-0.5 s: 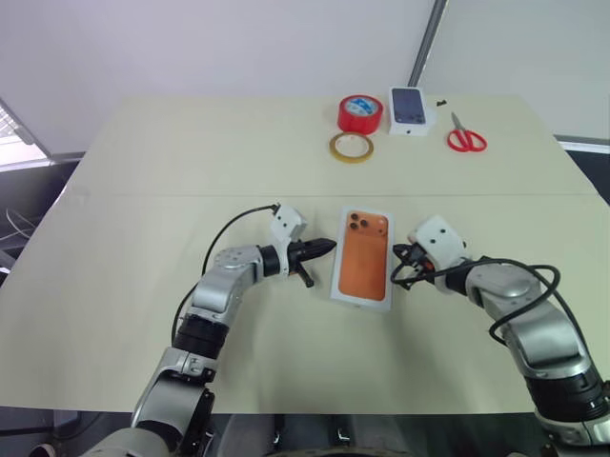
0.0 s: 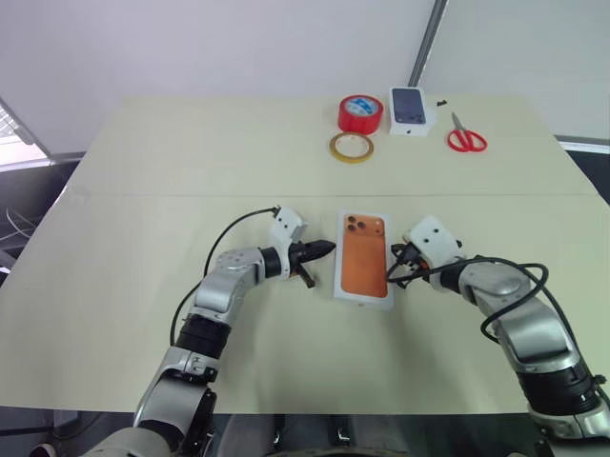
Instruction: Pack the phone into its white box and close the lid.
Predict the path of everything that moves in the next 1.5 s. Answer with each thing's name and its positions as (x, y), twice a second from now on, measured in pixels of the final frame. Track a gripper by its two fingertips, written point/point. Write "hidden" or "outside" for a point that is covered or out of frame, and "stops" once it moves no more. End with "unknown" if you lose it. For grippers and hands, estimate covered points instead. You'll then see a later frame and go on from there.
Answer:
left gripper: (336, 245)/(335, 248) (339, 239)/(336, 243) (349, 233)/(341, 231) (337, 235)/(319, 212)
right gripper: (391, 248)/(392, 249) (388, 247)/(391, 249) (370, 259)/(378, 253) (369, 233)/(394, 208)

